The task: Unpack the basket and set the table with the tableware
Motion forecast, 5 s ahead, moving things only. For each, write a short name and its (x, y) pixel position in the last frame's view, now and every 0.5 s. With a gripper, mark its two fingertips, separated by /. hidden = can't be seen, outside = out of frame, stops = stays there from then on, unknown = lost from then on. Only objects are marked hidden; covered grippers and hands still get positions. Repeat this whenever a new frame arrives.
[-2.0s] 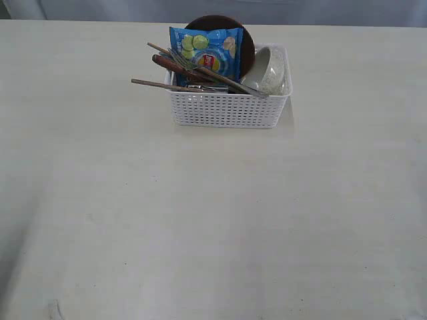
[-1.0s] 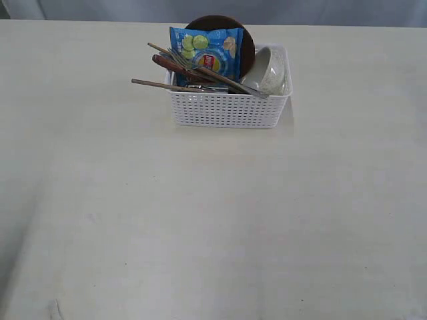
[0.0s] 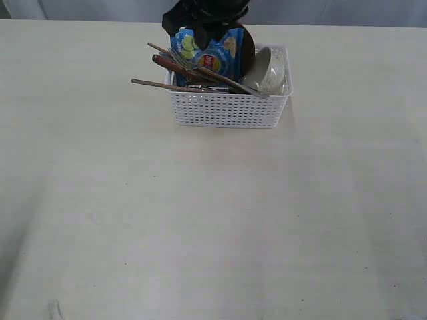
metal fork: (217, 75) (217, 75) (213, 74) (158, 85) (89, 103) (93, 127) (97, 151) (99, 168) (121, 196) (111, 190) (116, 192)
robot's right gripper: (200, 49)/(213, 42) (202, 59)/(222, 48) (199, 87)/(212, 80) (188, 24)/(190, 24) (78, 116)/(81, 116) (91, 159)/(93, 159) (98, 157)/(101, 156) (90, 156)/(92, 156) (119, 189)/(122, 189) (112, 178)/(114, 178) (126, 184)/(128, 185)

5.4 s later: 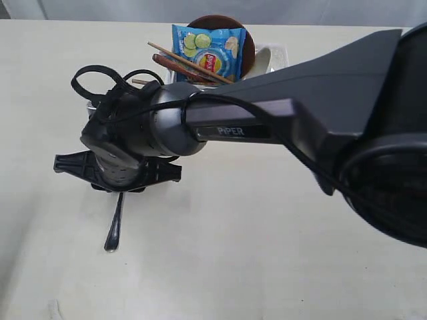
robot's right gripper: (114, 183)/(132, 184) (108, 182)/(134, 183) (100, 183)/(127, 184) (89, 132)/(120, 124) (237, 35)/(260, 24) (215, 61)/(230, 50) (188, 43)/(204, 35) (176, 77)/(196, 61) (184, 77)/(194, 69) (187, 59)/(187, 59) (184, 38)/(184, 38)

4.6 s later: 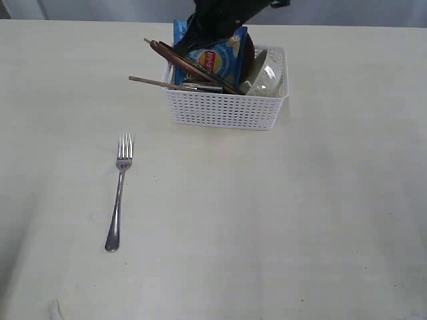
metal table knife: (202, 69) (202, 69) (202, 69) (202, 51) (202, 36) (224, 27) (256, 33) (141, 103) (99, 145) (85, 177) (91, 181)
wooden chopstick: (184, 88) (184, 88) (184, 88) (180, 84) (203, 155) (264, 240) (303, 262) (311, 265) stops
robot's right gripper: (185, 48)/(185, 48) (184, 46)/(186, 44) (181, 67)/(196, 54) (187, 64)/(187, 63) (176, 2)/(177, 1) outside outside (112, 81)/(113, 81) (66, 124)/(67, 125) (87, 149)/(88, 149) (93, 156)/(94, 156)

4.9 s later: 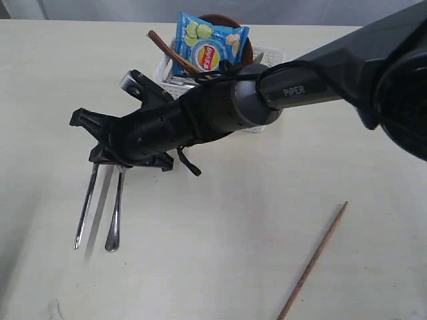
metal table knife: (92, 183) (85, 176) (86, 183) (89, 188) (89, 190) (87, 196) (87, 196) (87, 196) (88, 196) stops
robot's right gripper: (93, 156)/(94, 156) (86, 151)/(87, 151) (87, 158)/(88, 158) (92, 164)/(93, 164) (92, 164)/(93, 164) (83, 162)/(99, 169) (51, 131)/(52, 131) (51, 140)/(51, 140) (62, 163)/(62, 163) (76, 160)/(76, 160) (75, 150)/(75, 150)

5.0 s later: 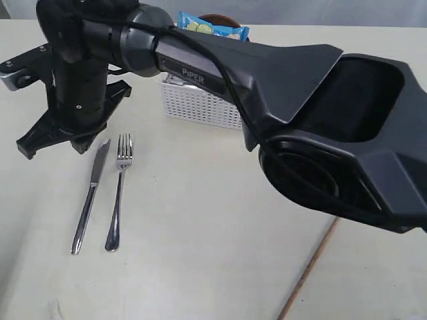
wooden chopstick: hidden hidden hidden (195, 68) (195, 68) (195, 68) (196, 64) (200, 47) (216, 22) (312, 1) (385, 86)
dark wooden spoon: hidden hidden hidden (179, 60) (179, 60) (179, 60) (180, 57) (187, 44) (203, 23) (294, 5) (369, 84)
robot's right gripper: (75, 150)/(75, 150) (96, 122)/(96, 122) (146, 77)/(146, 77) (267, 61)/(267, 61) (198, 48)/(198, 48) (184, 54)/(185, 53) (173, 69)/(194, 57) (180, 61)/(186, 57) outside outside (375, 64)/(383, 69)

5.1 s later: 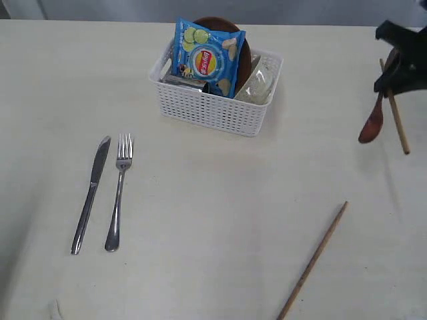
wooden chopstick: (311, 265) (311, 265) (311, 265) (311, 265) (311, 265) (311, 265) (311, 265) (311, 265) (323, 228) (338, 183) (347, 155)
wooden chopstick: (394, 107) (368, 150) (368, 159) stops
dark wooden spoon: (378, 103) (355, 142) (351, 149) stops
robot's right gripper: (374, 88)/(381, 92) (347, 135)/(354, 139) (341, 126)/(363, 136) (353, 88)/(354, 88) (334, 115)/(334, 115) (345, 202)/(345, 202) (348, 228)/(348, 228) (329, 224)/(355, 233) (331, 234)/(338, 236) (308, 181)/(312, 181) (352, 101)/(356, 101)

